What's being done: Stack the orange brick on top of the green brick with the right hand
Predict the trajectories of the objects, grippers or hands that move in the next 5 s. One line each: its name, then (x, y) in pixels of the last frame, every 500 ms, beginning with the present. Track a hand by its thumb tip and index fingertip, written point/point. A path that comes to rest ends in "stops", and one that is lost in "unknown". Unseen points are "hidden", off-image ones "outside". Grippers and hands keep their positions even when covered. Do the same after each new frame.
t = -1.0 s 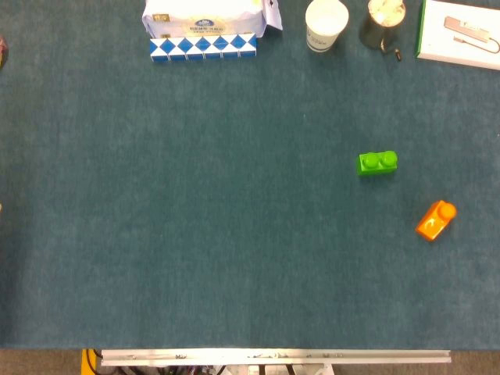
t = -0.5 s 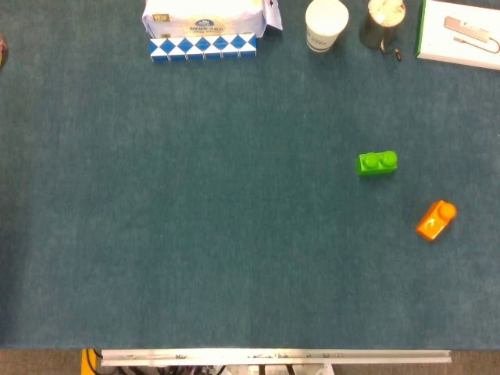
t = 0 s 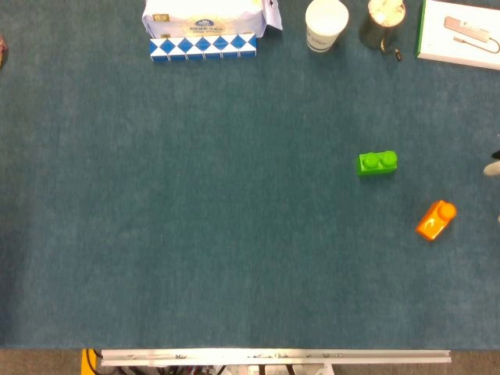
orange brick: (436, 220) (436, 220) (436, 220) (436, 220) (436, 220) (436, 221) (437, 222) (434, 216) (431, 187) (420, 169) (407, 163)
white and black robot hand: (498, 219)/(484, 172) (485, 226)/(459, 188) (474, 224)/(447, 191) (463, 227)/(436, 195) (460, 227)/(434, 199) (455, 226)/(433, 203) (450, 224)/(436, 207) (447, 218)/(435, 200) (445, 192)/(435, 170) (432, 176)/(426, 154) (417, 172)/(414, 150)

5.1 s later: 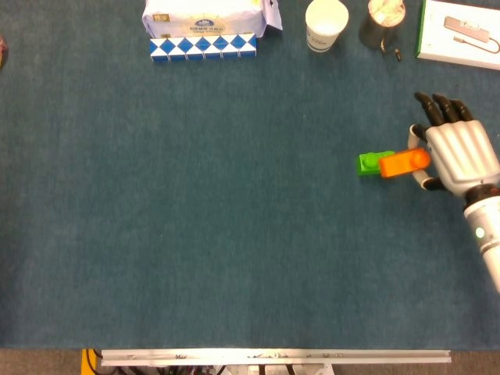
orange brick: (405, 162) (402, 155) (395, 153) (391, 155) (386, 155) (385, 156) (383, 157) stops
white and black robot hand: (414, 171)/(412, 149) (411, 164)/(410, 143) (404, 161)/(403, 141) (400, 163)/(399, 143) (395, 164)/(394, 144) (395, 164)/(394, 143) (393, 164)/(392, 144) (391, 165)/(390, 145) (393, 164)/(392, 145) (391, 166)/(387, 138) (393, 166)/(378, 104)

